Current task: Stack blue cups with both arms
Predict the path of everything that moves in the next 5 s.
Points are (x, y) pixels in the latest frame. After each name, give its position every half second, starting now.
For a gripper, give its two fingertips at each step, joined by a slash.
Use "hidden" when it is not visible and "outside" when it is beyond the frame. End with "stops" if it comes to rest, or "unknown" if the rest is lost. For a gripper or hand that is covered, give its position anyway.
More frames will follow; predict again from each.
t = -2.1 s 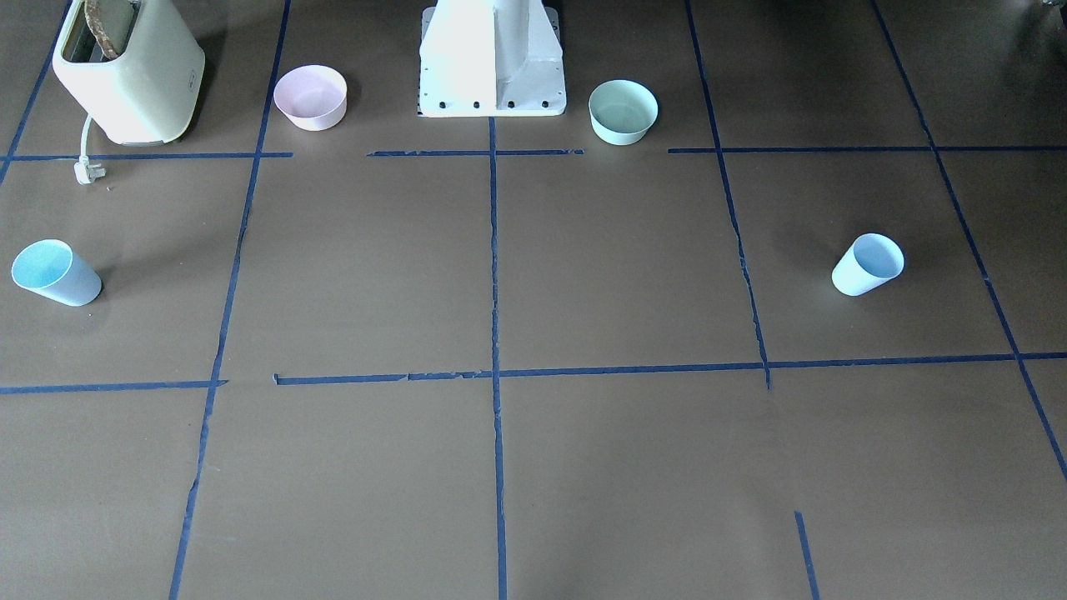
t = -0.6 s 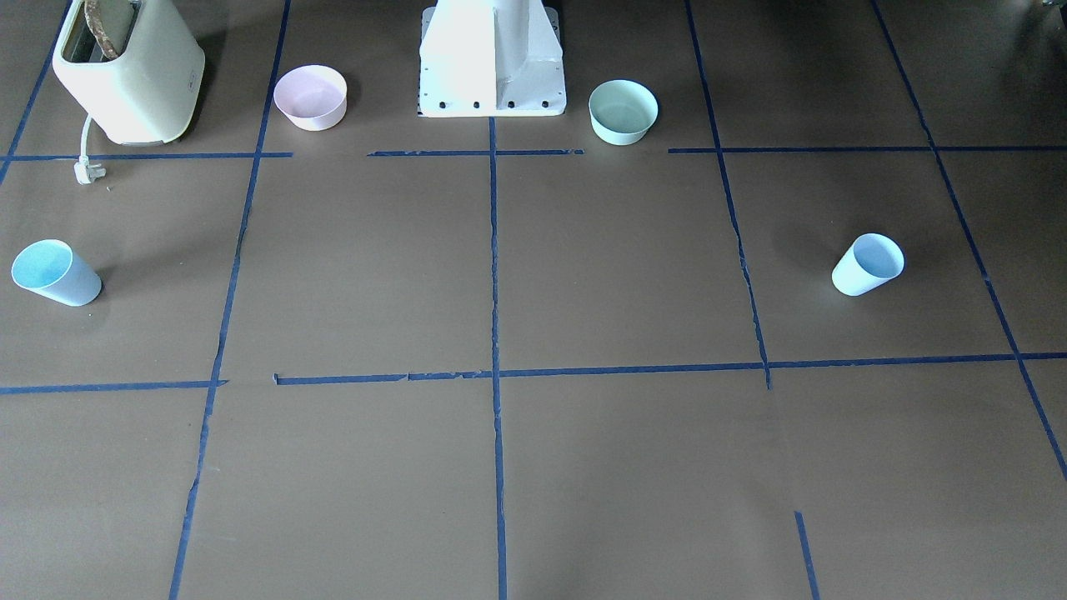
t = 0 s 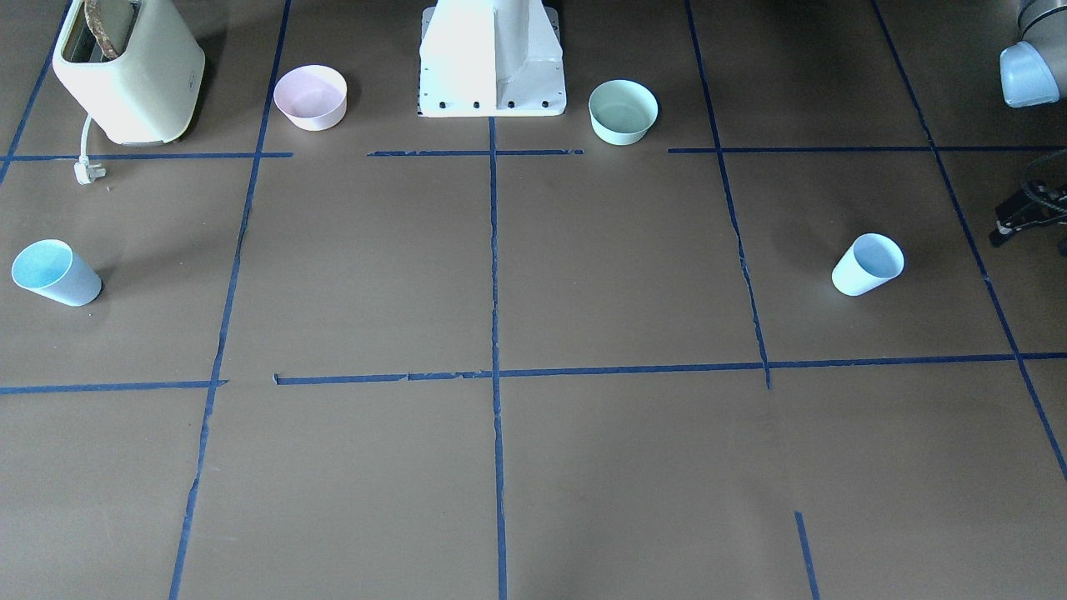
light blue cup: (867, 265) (867, 265) (867, 265) (841, 268) (789, 275) (708, 277) (558, 266) (503, 263) stops
robot's left gripper: (1057, 252)/(994, 243) (965, 267)/(909, 266) (928, 265)/(875, 264) (890, 267)/(874, 266) (844, 266)/(842, 266) (706, 283)/(704, 284) (542, 263)/(540, 263) (516, 270)/(514, 271) (526, 264)/(498, 267) (619, 240)/(553, 242) (935, 279)/(857, 264)

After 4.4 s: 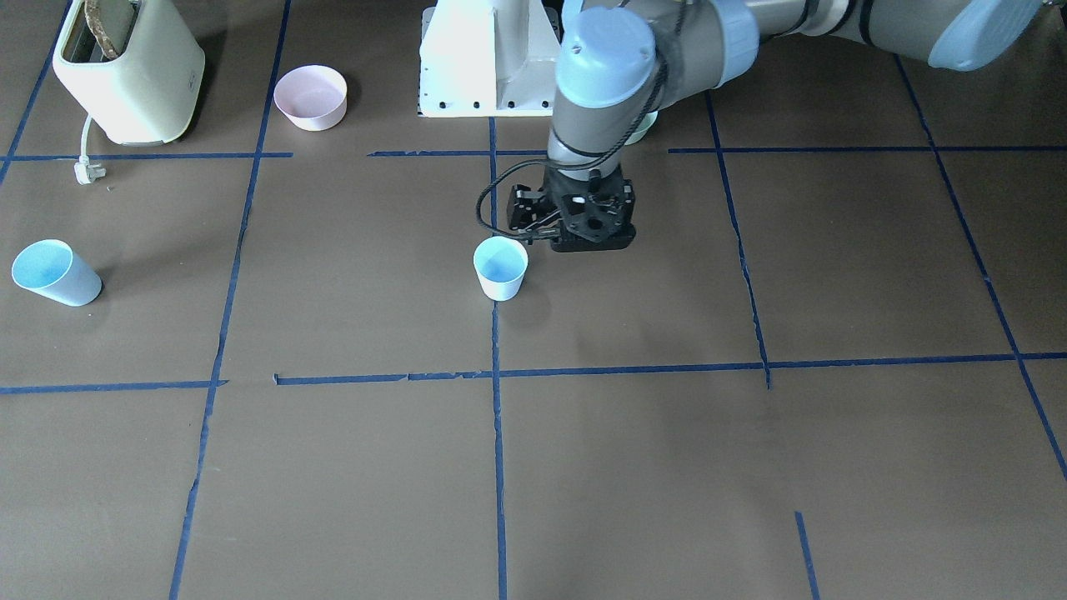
light blue cup: (57, 273) (57, 273) (57, 273) (57, 273) (57, 273) (57, 273) (60, 273) (74, 272) (187, 269) (305, 257) (416, 242)
robot's left gripper: (591, 241)/(526, 244) (873, 273)/(797, 260) outside outside outside outside outside outside outside outside outside
robot's right gripper: outside outside outside (2, 257)/outside (23, 276)/outside (64, 277)/(2, 283) (60, 284)/(33, 288) (58, 283)/(56, 283) (134, 291)/(131, 291) (331, 262)/(329, 262) (473, 248)/(470, 247)

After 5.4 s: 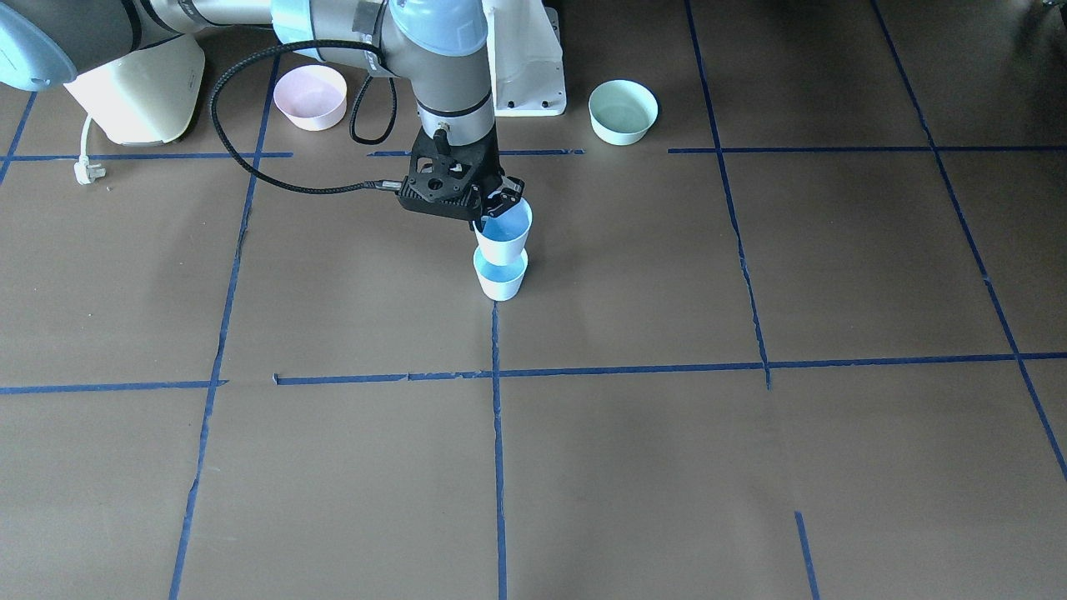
light blue cup: (502, 230) (499, 249) (497, 262) stops
robot's right gripper: (492, 252)/(490, 252) (488, 258)/(485, 257) (507, 263)/(461, 252) (401, 310)/(330, 300) (80, 349)/outside outside outside outside stops

